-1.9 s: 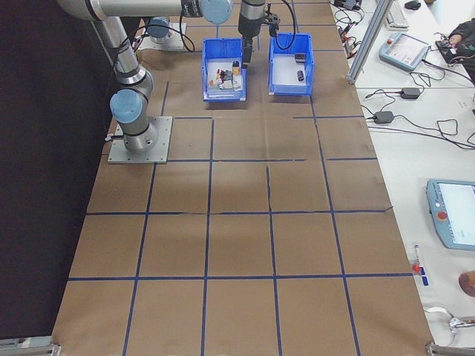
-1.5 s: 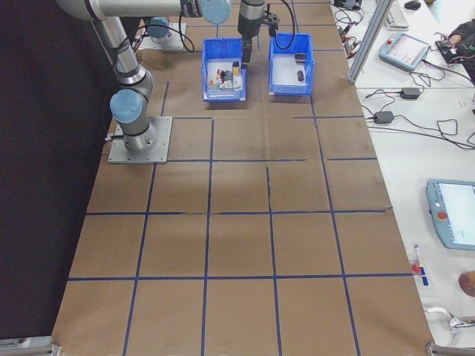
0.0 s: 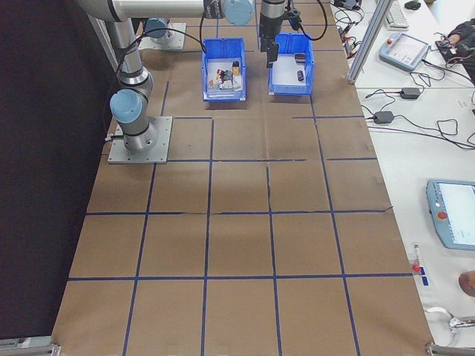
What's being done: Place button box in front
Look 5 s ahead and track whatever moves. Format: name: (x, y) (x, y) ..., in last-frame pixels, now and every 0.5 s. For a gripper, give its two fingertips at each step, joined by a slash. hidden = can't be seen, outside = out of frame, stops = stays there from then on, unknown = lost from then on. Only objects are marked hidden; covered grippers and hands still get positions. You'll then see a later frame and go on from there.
right gripper: (269, 67)/(264, 52) (283, 64)/(274, 49) (287, 63)/(275, 48) (287, 62)/(275, 48) (288, 62)/(275, 47) (288, 62)/(275, 47) (288, 62)/(275, 47) (291, 54)/(275, 43) (295, 42)/(277, 35) (289, 42)/(269, 38) (283, 44)/(262, 43)
left gripper: outside outside outside (189, 46)/(209, 46) (190, 47)/(209, 47) (191, 48)/(210, 48) (192, 49)/(211, 49) (194, 50)/(213, 50) (196, 52)/(216, 52) (199, 57)/(217, 57) (201, 60)/(218, 61)

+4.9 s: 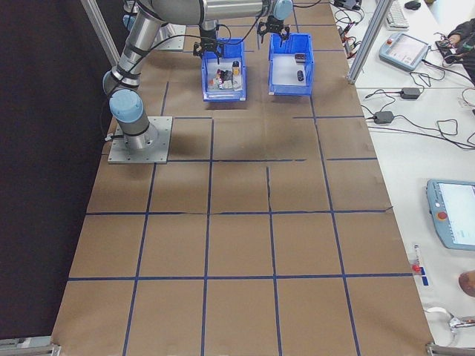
blue bin with buttons: (224, 70) (225, 63) (225, 57) (223, 49) hidden hidden hidden hidden hidden (308, 57) (305, 63)
blue bin with two black parts: (291, 65) (291, 65) (291, 65) (292, 64) (294, 72) (297, 87) (300, 102) (288, 109) (275, 115) (265, 119) (261, 119)
right gripper: (283, 44)/(262, 42) (282, 48)/(264, 47) (282, 51)/(265, 51) (279, 52)/(270, 52) (278, 59)/(274, 59) (279, 72)/(275, 72) (280, 85)/(277, 85) (268, 92)/(264, 92) (253, 98)/(250, 98) (242, 102)/(239, 102) (238, 102)/(235, 102)
left gripper: (200, 62)/(218, 62) (203, 52)/(215, 52) (206, 42)/(212, 42) (205, 33)/(209, 33) outside outside outside outside outside (286, 43)/(292, 43) (284, 40)/(297, 40)

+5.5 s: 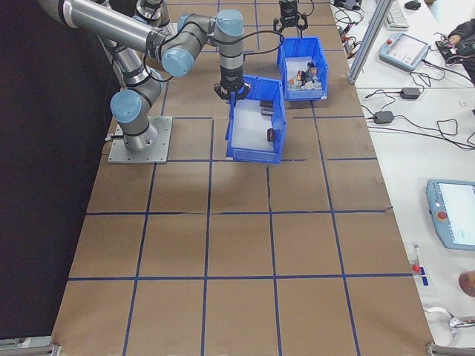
blue bin with two black parts: (256, 119) (247, 109) (240, 99) (237, 88) (234, 76) (232, 77) stops
right gripper: (235, 102)/(231, 102) (227, 93)/(223, 93) (220, 83)/(217, 83) (218, 73)/(213, 73) (215, 64)/(210, 64) (218, 63)/(208, 63) (222, 63)/(205, 64) (226, 56)/(206, 56) (238, 61)/(224, 58) (253, 70)/(247, 63) (263, 73)/(262, 64)

